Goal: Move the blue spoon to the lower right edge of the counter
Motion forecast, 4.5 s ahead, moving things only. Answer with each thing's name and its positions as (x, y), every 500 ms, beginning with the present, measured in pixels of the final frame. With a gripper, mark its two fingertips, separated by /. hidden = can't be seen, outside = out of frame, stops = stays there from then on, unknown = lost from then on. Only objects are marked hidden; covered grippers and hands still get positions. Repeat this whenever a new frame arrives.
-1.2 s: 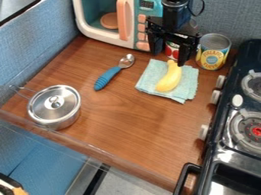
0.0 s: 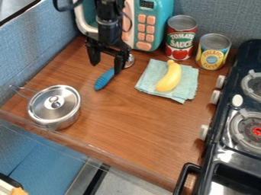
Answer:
blue-handled spoon: (115, 72) (115, 69) (115, 66) (120, 67) (145, 87) (152, 110) (168, 108) (169, 114) (170, 120) (170, 125)
black robot gripper: (94, 66)/(117, 74) (98, 65)/(117, 72) (101, 65)/(117, 71) (110, 69)/(122, 73) (137, 90)/(150, 95) (143, 115)/(158, 122) (159, 114)/(173, 121) (156, 119)/(175, 128) (154, 125)/(177, 136) (152, 130)/(179, 142)

